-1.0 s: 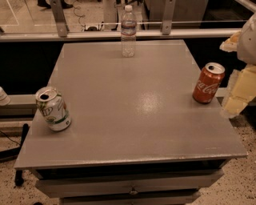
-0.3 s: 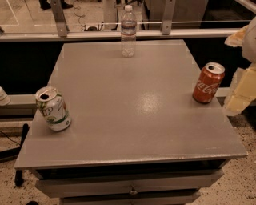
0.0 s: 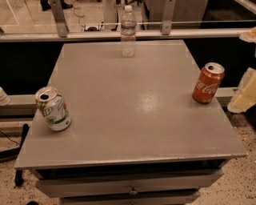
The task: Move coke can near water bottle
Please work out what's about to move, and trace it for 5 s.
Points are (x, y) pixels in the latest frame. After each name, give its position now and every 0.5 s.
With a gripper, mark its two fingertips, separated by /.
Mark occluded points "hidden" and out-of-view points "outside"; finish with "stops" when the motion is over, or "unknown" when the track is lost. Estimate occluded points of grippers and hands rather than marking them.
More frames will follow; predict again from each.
red Coca-Cola can: (208, 83) (208, 83) (208, 83) (208, 83) (208, 83) (208, 82) (206, 80) (200, 73) (194, 66) (185, 61) (170, 49)
robot gripper: (231, 109)/(241, 37) (241, 96)/(254, 39) (238, 91)/(254, 46) (228, 91)/(254, 54) (215, 94)/(243, 63) (203, 94)/(225, 71) (192, 90)/(206, 76) (188, 81)/(199, 69) (182, 75)/(192, 62) (174, 71)/(184, 58) (160, 58)/(168, 46)

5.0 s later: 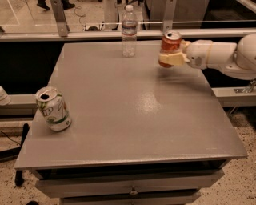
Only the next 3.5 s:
red Coca-Cola can: (170, 49) (159, 39) (152, 39) (147, 40) (146, 41) stops
robot gripper: (160, 58)/(168, 46) (149, 47)/(157, 37) (143, 46)/(150, 36) (139, 47)/(146, 37) (138, 48)/(145, 38) (138, 50)/(145, 37) (140, 55)/(153, 37) (142, 60)/(161, 36)

